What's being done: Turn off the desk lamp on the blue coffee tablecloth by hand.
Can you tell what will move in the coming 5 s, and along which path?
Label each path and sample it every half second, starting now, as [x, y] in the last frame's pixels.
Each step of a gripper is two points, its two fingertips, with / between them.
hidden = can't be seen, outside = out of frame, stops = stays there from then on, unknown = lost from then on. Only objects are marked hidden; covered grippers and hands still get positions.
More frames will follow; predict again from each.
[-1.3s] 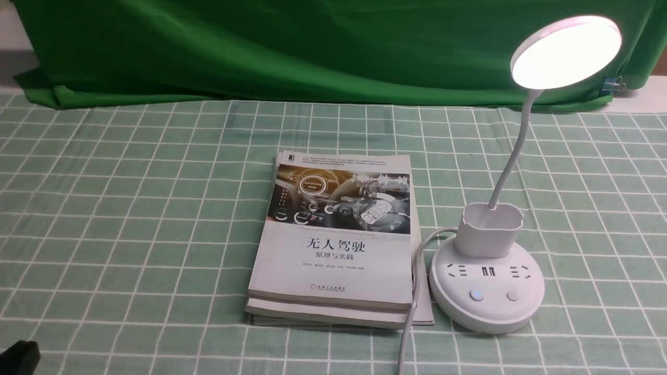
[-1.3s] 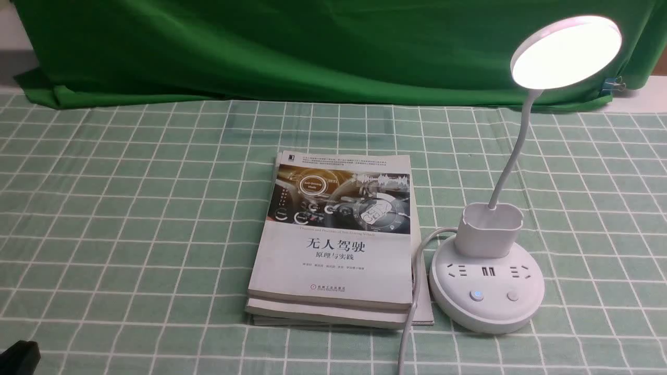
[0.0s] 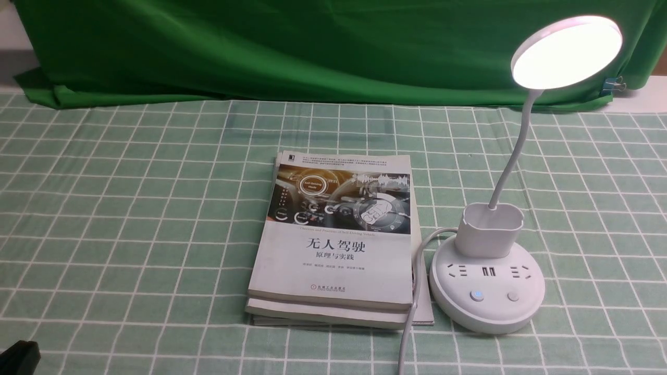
robot's right gripper: outside outside [602, 311]/[606, 311] [519, 292]/[522, 291] [510, 292]/[513, 292] [515, 275]/[518, 275] [513, 293]/[516, 292] [515, 279]/[519, 278] [511, 289]/[515, 288] [578, 282]/[583, 281] [660, 290]/outside

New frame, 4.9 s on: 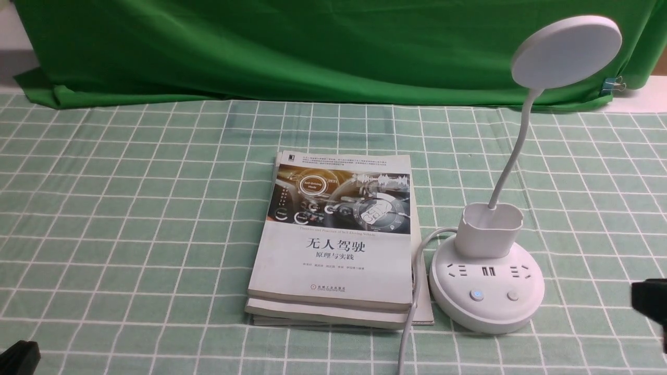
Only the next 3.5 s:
robot's right gripper: [649, 294]/[660, 291] outside outside outside outside outside stops

